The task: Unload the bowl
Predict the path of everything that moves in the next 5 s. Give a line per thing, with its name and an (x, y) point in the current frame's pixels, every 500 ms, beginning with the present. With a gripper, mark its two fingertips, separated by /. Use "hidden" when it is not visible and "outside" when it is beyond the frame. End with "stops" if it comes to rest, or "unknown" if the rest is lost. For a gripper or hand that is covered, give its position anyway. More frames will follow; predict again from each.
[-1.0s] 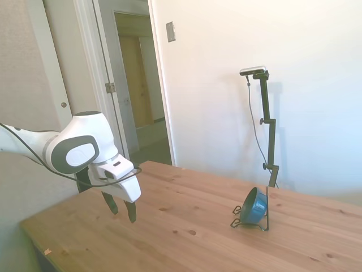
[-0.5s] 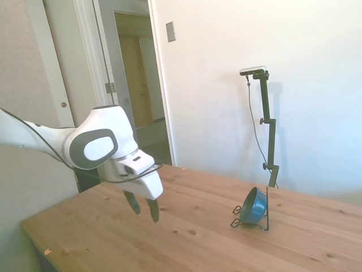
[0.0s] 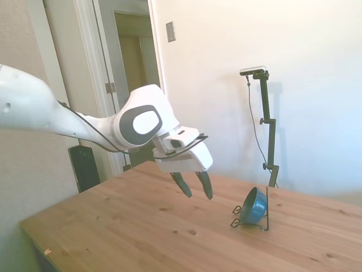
blue bowl: (253, 207) (253, 207) (253, 207) (253, 207) (253, 207) (253, 207) (252, 207) (252, 207) (250, 203) (250, 199) (245, 188)
gripper: (211, 196)/(192, 195) (249, 184)/(230, 185) (266, 183)/(248, 187) (264, 183)/(246, 188) (261, 183)/(244, 188) (261, 187)/(244, 192) (260, 191)/(248, 195) (257, 189)/(251, 192) (255, 189)/(254, 189) (253, 185)/(253, 185) (246, 175)/(246, 175)

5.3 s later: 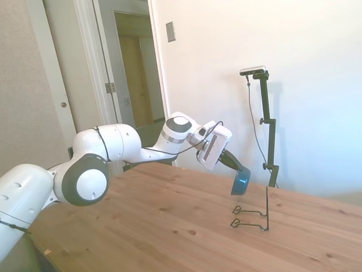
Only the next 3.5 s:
blue bowl: (241, 181) (215, 163) (193, 154) (184, 175) (172, 189) (176, 196) (183, 202) (187, 205)
gripper: (241, 169)/(241, 169) (220, 149)/(220, 149) (199, 141)/(199, 141) (197, 167)/(197, 167) (182, 186)/(182, 186) (191, 202)/(191, 202) (200, 206)/(200, 206) (206, 202)/(201, 200)

